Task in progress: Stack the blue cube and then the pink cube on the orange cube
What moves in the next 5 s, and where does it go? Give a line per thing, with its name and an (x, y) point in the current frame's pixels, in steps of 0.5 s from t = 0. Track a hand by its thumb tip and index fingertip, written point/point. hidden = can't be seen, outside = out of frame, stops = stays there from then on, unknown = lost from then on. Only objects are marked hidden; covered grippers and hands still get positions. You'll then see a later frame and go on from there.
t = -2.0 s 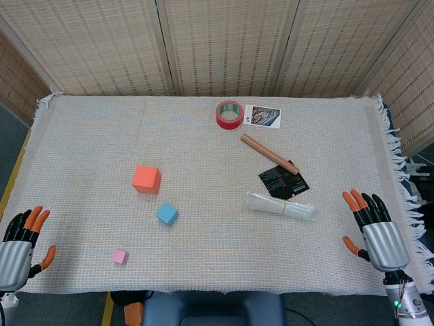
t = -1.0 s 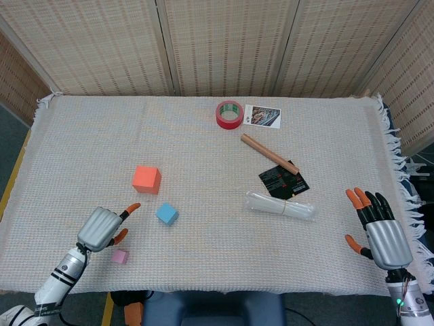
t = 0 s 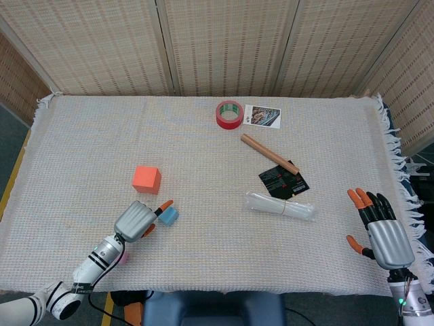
blue cube: (167, 214) (167, 214) (166, 217) (142, 196) (131, 179) (136, 173) (140, 171) (142, 173) stops
left hand: (154, 225)/(172, 202) (159, 225)/(173, 206) (159, 223)/(170, 206) (137, 206)/(142, 184) (128, 190)/(131, 167) (133, 183)/(136, 161) (136, 181)/(139, 159) (139, 183)/(142, 161) (139, 185)/(143, 163) (140, 185)/(145, 161) (140, 187)/(146, 161)

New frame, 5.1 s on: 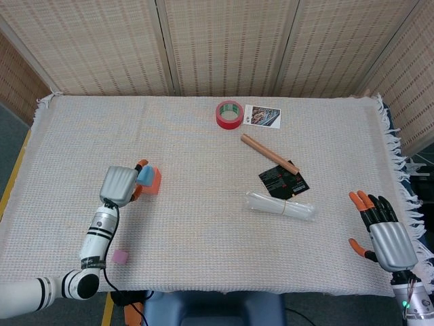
pink cube: (121, 257) (121, 257) (120, 257) (118, 253) (117, 234) (123, 198) (134, 177) (137, 170) (139, 170) stops
left hand: (140, 187)/(146, 162) (120, 245)/(128, 216) (118, 265)/(126, 239) (117, 260)/(122, 244) (116, 241)/(120, 226) (121, 205)/(125, 189) (132, 184)/(136, 169) (136, 177)/(140, 162) (137, 177)/(141, 162) (139, 177)/(143, 163) (140, 178)/(147, 158)

